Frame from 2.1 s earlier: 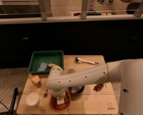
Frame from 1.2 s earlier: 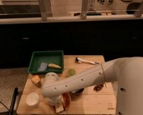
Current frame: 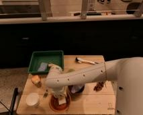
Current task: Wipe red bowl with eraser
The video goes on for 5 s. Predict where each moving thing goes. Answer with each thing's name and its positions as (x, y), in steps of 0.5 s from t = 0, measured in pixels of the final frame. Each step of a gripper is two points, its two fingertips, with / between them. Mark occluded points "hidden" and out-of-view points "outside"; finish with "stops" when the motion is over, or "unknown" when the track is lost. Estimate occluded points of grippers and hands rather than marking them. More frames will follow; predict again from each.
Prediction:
white and black eraser: (62, 100) (57, 104) (59, 109) (65, 106) (65, 101) (61, 101) (60, 107) (61, 105) (63, 103) stops
robot's right gripper: (61, 98)/(59, 98) (55, 101)/(54, 101) (57, 108)/(55, 108) (62, 107)/(60, 107) (64, 98)/(63, 99) (58, 100)/(57, 100) (58, 106)/(57, 106) (64, 103)/(63, 103) (63, 100)/(62, 100) (62, 101)/(60, 101) (61, 100)/(60, 101)

